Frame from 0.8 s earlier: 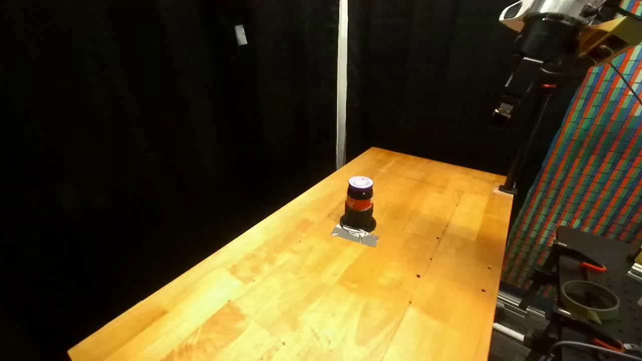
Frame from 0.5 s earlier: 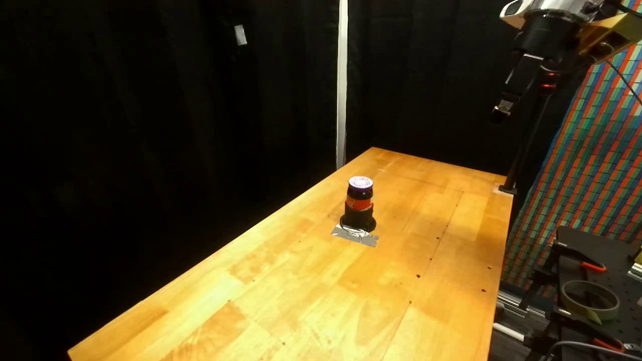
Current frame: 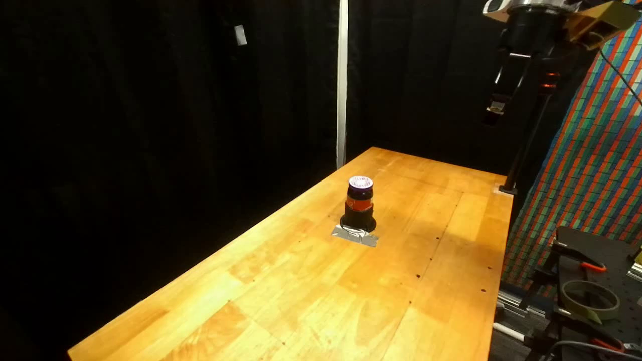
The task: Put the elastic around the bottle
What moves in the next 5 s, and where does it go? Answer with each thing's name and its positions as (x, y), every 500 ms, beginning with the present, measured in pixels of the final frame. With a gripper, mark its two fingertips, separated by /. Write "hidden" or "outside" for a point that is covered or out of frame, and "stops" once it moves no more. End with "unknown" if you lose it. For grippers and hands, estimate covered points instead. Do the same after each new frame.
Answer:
thin elastic band: (493, 113) (432, 127) (381, 151) (359, 170) (354, 179) (352, 185) (358, 187) (366, 189) (368, 195) (364, 194) (363, 192)
gripper: (487, 122)/(486, 126) (441, 129)/(434, 137) (382, 153)/(370, 166) (362, 163)/(349, 178) (360, 175)/(347, 190) (358, 181)/(345, 195) (364, 184)/(351, 199) (378, 184)/(365, 198) (385, 195)/(374, 207) (376, 201)/(372, 205) (376, 194)/(374, 196)

